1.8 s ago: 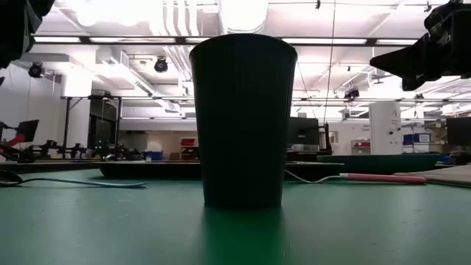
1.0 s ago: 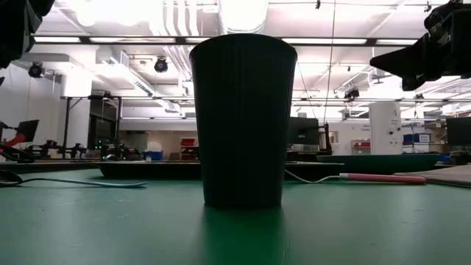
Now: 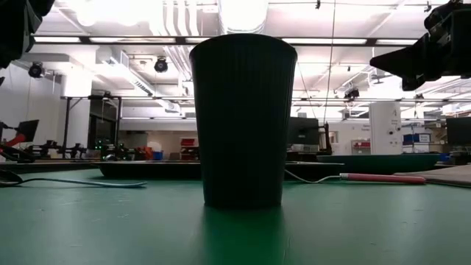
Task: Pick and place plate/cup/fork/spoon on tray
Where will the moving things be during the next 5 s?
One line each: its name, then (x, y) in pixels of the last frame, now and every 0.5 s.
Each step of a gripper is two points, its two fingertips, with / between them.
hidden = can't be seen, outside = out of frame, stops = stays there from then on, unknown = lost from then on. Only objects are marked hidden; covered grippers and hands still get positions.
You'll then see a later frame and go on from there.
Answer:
robot's left gripper: (26, 30)/(26, 30) (26, 30)/(26, 30) (26, 30)/(26, 30) (26, 30)/(26, 30) (57, 29)/(56, 29) outside outside outside outside outside outside
robot's right gripper: (375, 68)/(375, 68) (375, 68)/(375, 68) (375, 68)/(375, 68) (375, 64)/(375, 64) (375, 49)/(375, 49) (376, 44)/(376, 44) (378, 37)/(378, 38) (387, 7)/(387, 7) outside outside outside

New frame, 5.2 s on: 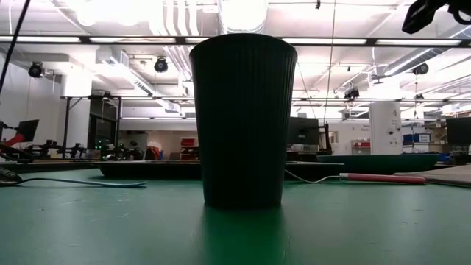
green plate: (378, 163) (378, 163) (378, 163) (378, 163) (378, 163) (378, 163) (378, 163) (378, 163) (378, 163) (377, 162) (366, 157)
robot's left gripper: outside (337, 2)/(337, 2) (372, 49)/(372, 49) (368, 83)/(368, 83) (377, 85)/(377, 85) (372, 104)/(372, 104) (358, 140)/(361, 141) (359, 136)/(368, 141) (356, 147)/(365, 152) (354, 146)/(361, 153) (353, 155)/(355, 156)

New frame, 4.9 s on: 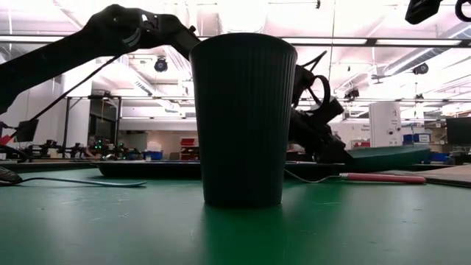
green plate: (372, 158) (343, 150) (347, 149) (366, 152) (383, 158) (389, 163) (383, 162) (378, 163) stops
black tray: (219, 170) (196, 172) stops
robot's left gripper: (353, 155)/(355, 157) (357, 147)/(357, 148) (364, 108)/(364, 108) (352, 59)/(352, 59) (356, 77)/(356, 77) (369, 125)/(378, 130) (368, 145)/(378, 151) (373, 129)/(384, 135) (373, 140)/(382, 146) (365, 146)/(372, 152) (365, 149)/(368, 152)

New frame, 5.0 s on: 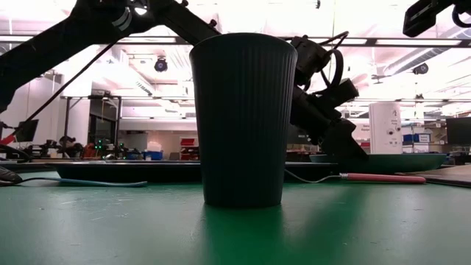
green plate: (378, 163) (368, 152) (357, 141) (315, 135) (251, 132) (187, 130) (160, 140) (143, 153) (140, 156) stops
black tray: (194, 172) (180, 172) (167, 172) (162, 172) stops
robot's left gripper: (365, 149)/(368, 152) (365, 156)/(367, 159) (374, 141)/(374, 141) (365, 68)/(365, 68) (295, 96)/(295, 96) (213, 122)/(213, 122) (188, 144)/(188, 144) (186, 148)/(187, 148) (187, 146)/(190, 147) (208, 111)/(211, 110) (209, 102)/(212, 101)
robot's right gripper: outside outside outside outside outside outside outside outside outside outside (369, 4)/(369, 4)

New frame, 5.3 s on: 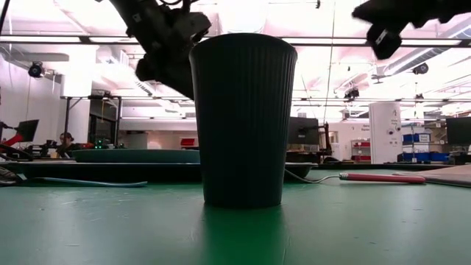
green plate: (140, 156) (140, 156) (140, 156) (140, 156) (149, 157) (162, 158) stops
black tray: (162, 172) (162, 172) (162, 172) (162, 172) (169, 171) (178, 170) stops
robot's left gripper: (203, 106)/(206, 104) (164, 124)/(167, 121) (105, 154)/(105, 151) (93, 172)/(92, 171) (83, 183)/(82, 184) (116, 166)/(116, 167) (191, 108)/(191, 108) (245, 34)/(245, 32) (250, 21)/(251, 20) stops
robot's right gripper: (355, 13)/(355, 13) (346, 27)/(346, 27) (346, 29)/(346, 29) (347, 29)/(346, 29) (347, 29)/(347, 29) (348, 37)/(348, 37) (353, 84)/(353, 84) (347, 111)/(343, 113) (347, 157)/(339, 155) (345, 185)/(340, 182) (344, 185)/(343, 184)

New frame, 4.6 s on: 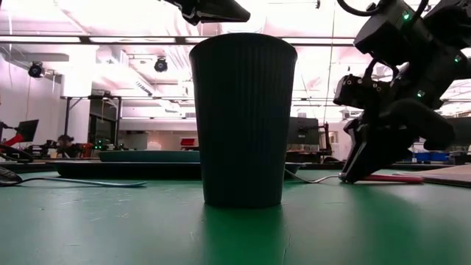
red-handled fork: (351, 177) (352, 177) (347, 102) (331, 53) (314, 4) (301, 4) (292, 2) (290, 3) (287, 8) (282, 18) hidden
robot's left gripper: (250, 22)/(251, 20) (250, 22)/(251, 20) (249, 23)/(250, 21) (267, 6)/(268, 3) outside (280, 4)/outside (290, 9)/outside (292, 11)/(294, 7) (290, 13)/(294, 8) (288, 20)/(289, 19) (260, 50)/(261, 49)
robot's right gripper: (344, 185)/(341, 183) (343, 182)/(342, 181) (337, 92)/(336, 93) outside outside outside outside outside outside outside (316, 9)/(317, 14)

